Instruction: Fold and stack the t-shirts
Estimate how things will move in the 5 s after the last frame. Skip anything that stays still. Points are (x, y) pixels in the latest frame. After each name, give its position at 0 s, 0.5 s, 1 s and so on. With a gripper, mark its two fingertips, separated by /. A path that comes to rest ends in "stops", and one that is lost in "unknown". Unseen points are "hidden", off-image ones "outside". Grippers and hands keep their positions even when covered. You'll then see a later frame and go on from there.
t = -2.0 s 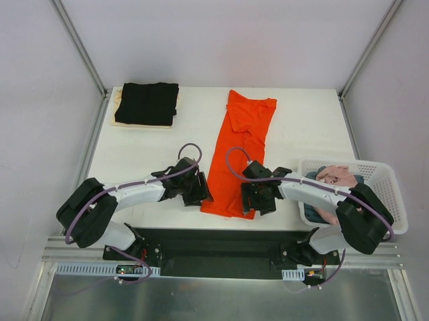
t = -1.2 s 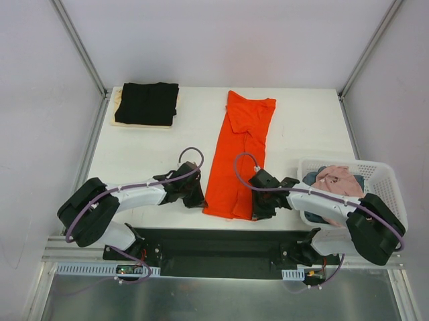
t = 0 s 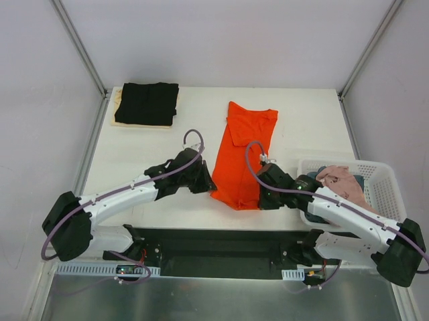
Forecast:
orange t-shirt: (243, 157) (243, 152) (244, 148) (244, 147) (244, 146) (244, 146) (245, 146) (249, 136) (249, 134) (249, 135) (247, 138)
robot's left gripper: (216, 187)/(216, 187) (219, 158)/(219, 158) (222, 147)/(222, 146) (223, 145)/(224, 145) (210, 150)/(229, 143) (185, 167)/(205, 159) (176, 183)/(196, 175) (175, 182)/(195, 174) (175, 184)/(195, 176) (175, 186)/(195, 178) (172, 184)/(192, 175)
robot's right gripper: (260, 205)/(260, 205) (268, 171)/(268, 171) (269, 159)/(269, 159) (268, 156)/(268, 156) (258, 153)/(279, 156) (238, 166)/(258, 164) (228, 161)/(248, 158) (236, 137)/(256, 138) (239, 112)/(257, 116) (243, 134)/(262, 135) (232, 162)/(250, 162)

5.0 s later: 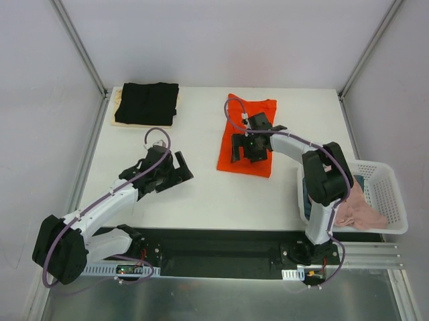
orange t-shirt: (247, 136) (236, 169) (236, 170) (235, 171) (233, 175) (230, 183) (229, 185) (234, 179) (234, 179) (235, 174) (236, 172)
robot's left gripper: (172, 184)/(192, 175) (158, 181)/(179, 171) (141, 184)/(161, 171) (139, 185)/(157, 169) (137, 181)/(155, 165) (134, 179)/(152, 163) (134, 176)/(153, 161) (136, 176)/(154, 161) (141, 172)/(160, 158) (145, 168)/(164, 154) (151, 165)/(169, 153)
robot's right gripper: (232, 162)/(250, 162) (210, 203)/(228, 195) (214, 215)/(225, 198) (221, 214)/(227, 205) (220, 212)/(220, 211) (207, 220)/(208, 219) (229, 188)/(229, 188) (241, 170)/(241, 170) (238, 169)/(239, 169) (241, 161)/(241, 161) (248, 148)/(259, 142)

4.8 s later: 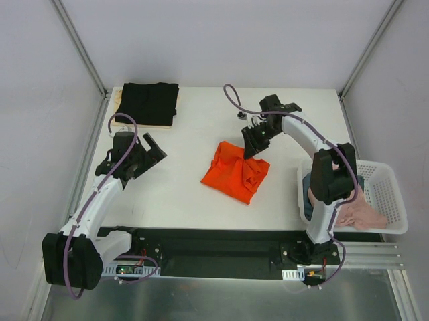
orange t-shirt: (235, 172) (237, 172) (237, 173) (237, 174) (232, 177) stops
robot's left gripper: (147, 167)/(165, 154) (164, 161)/(181, 150) (210, 172)/(227, 165) (211, 181)/(227, 172) (203, 193)/(219, 184) (191, 172)/(210, 165) (216, 165)/(234, 158) (218, 169)/(235, 162) (209, 160)/(228, 156) (196, 172)/(216, 170) (210, 174)/(226, 174)
robot's right gripper: (245, 158)/(247, 157) (253, 145)/(269, 138) (235, 162)/(250, 163) (233, 176)/(249, 179) (230, 183)/(244, 182) (243, 166)/(263, 160) (232, 177)/(248, 177) (233, 180)/(248, 182) (243, 163)/(262, 160) (273, 170)/(296, 170) (274, 173)/(298, 173)

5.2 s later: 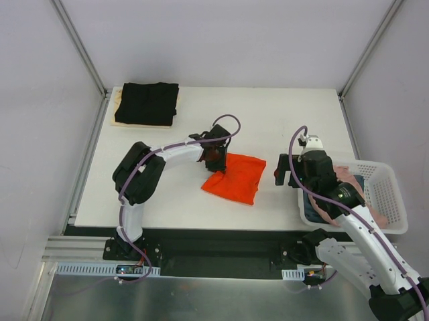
orange t-shirt: (235, 178) (211, 165) (180, 128) (173, 104) (166, 85) (159, 83) (154, 89) (149, 91) stops
robot's left gripper: (218, 172)/(222, 172) (196, 157)/(197, 157) (165, 114)/(166, 114) (162, 88)/(163, 88) (161, 77)/(162, 77) (148, 73)/(149, 74) (141, 81)/(146, 82) (120, 84)/(142, 83) (142, 79)/(163, 77) (159, 91)/(177, 89) (163, 87)/(182, 88)
robot's right gripper: (276, 173)/(300, 172) (278, 174)/(302, 173) (278, 174)/(302, 174) (278, 174)/(302, 174) (278, 174)/(303, 174) (280, 173)/(305, 173) (280, 170)/(304, 169) (284, 172)/(309, 171) (285, 171)/(310, 171) stops

